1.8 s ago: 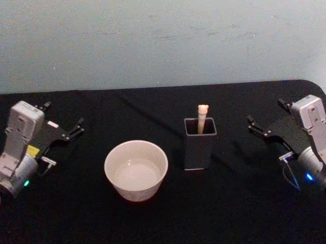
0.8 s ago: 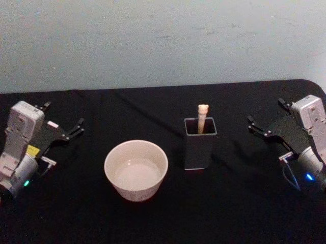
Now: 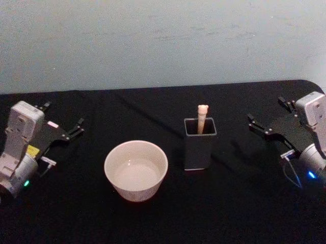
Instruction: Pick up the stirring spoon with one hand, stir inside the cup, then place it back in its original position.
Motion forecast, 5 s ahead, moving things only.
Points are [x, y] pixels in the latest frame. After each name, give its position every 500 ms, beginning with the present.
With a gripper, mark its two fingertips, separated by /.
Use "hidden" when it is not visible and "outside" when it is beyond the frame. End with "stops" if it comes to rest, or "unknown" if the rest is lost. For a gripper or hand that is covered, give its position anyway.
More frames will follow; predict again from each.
robot's right gripper: [252, 115]/[281, 99] [254, 95]/[284, 82] [226, 104]/[252, 87] [204, 120]/[229, 102] [194, 119]/[219, 102] [193, 116]/[217, 99] [192, 116]/[216, 100] [192, 116]/[216, 101] [192, 116]/[216, 101] [196, 112]/[211, 103] [202, 110]/[207, 106]

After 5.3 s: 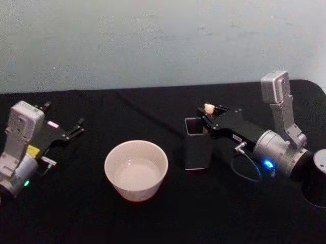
metal spoon with bear handle: [204, 135] [204, 135] [205, 132] [207, 125] [208, 118] [204, 110] [191, 107] [178, 103] [167, 116] [157, 134] [147, 152]
robot's right gripper: [202, 110]/[207, 106] [202, 110]/[207, 106] [203, 106]/[209, 103] [206, 99]/[212, 96] [208, 91]/[214, 87] [210, 74]/[215, 70] [204, 60]/[210, 56] [178, 70]/[184, 66] [156, 100]/[161, 95] [145, 116]/[150, 111] [136, 129]/[141, 123]

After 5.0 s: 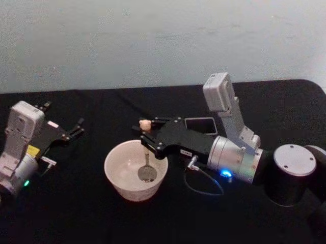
metal spoon with bear handle: [147, 152] [140, 157] [132, 162] [138, 155] [144, 148] [144, 146] [135, 151] [127, 155] [130, 152] [136, 147] [138, 146]
robot's right gripper: [136, 129]/[141, 123] [128, 135]/[133, 129] [120, 141]/[124, 134] [117, 135]/[122, 130] [127, 121]/[132, 116] [139, 125]/[144, 120] [129, 138]/[133, 132] [114, 135]/[118, 129] [114, 123]/[118, 118] [129, 119]/[134, 114] [136, 130]/[141, 124]

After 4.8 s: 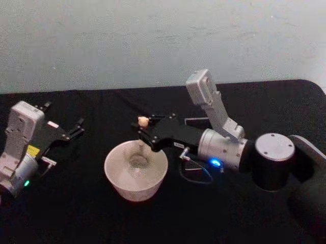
metal spoon with bear handle: [140, 144] [134, 149] [128, 155] [132, 155] [143, 152] [142, 160] [132, 163] [133, 152] [139, 138] [146, 119] [158, 104]
robot's right gripper: [136, 126]/[140, 121] [133, 134]/[137, 128] [120, 141]/[124, 135] [121, 130]/[125, 124] [139, 129]/[143, 124] [137, 142]/[141, 136] [123, 147]/[127, 140] [128, 130]/[132, 124] [135, 117]/[140, 111] [145, 94]/[150, 89] [158, 78]/[164, 73]

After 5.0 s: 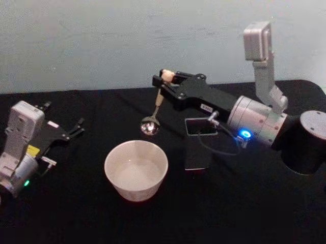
metal spoon with bear handle: [158, 104] [173, 94] [187, 92] [201, 91] [210, 93] [212, 101] [208, 113] [204, 124] [202, 131] [201, 136] [201, 136]
robot's right gripper: [158, 78]/[164, 73] [175, 66]/[180, 62] [192, 63]/[197, 60] [207, 61]/[212, 58] [216, 65]/[221, 62] [214, 73]/[219, 70] [206, 86]/[211, 83] [200, 101]/[205, 98] [198, 110]/[203, 106] [197, 115]/[202, 111] [197, 114]/[202, 111]

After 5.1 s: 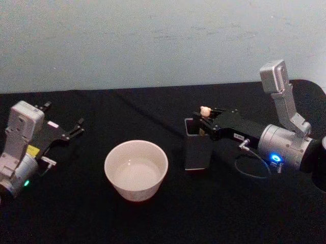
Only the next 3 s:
robot's right gripper: [197, 114]/[202, 111] [192, 117]/[205, 107] [190, 117]/[211, 101] [214, 80]/[242, 71] [240, 92]/[271, 87] [240, 119]/[269, 113] [239, 118]/[269, 112]

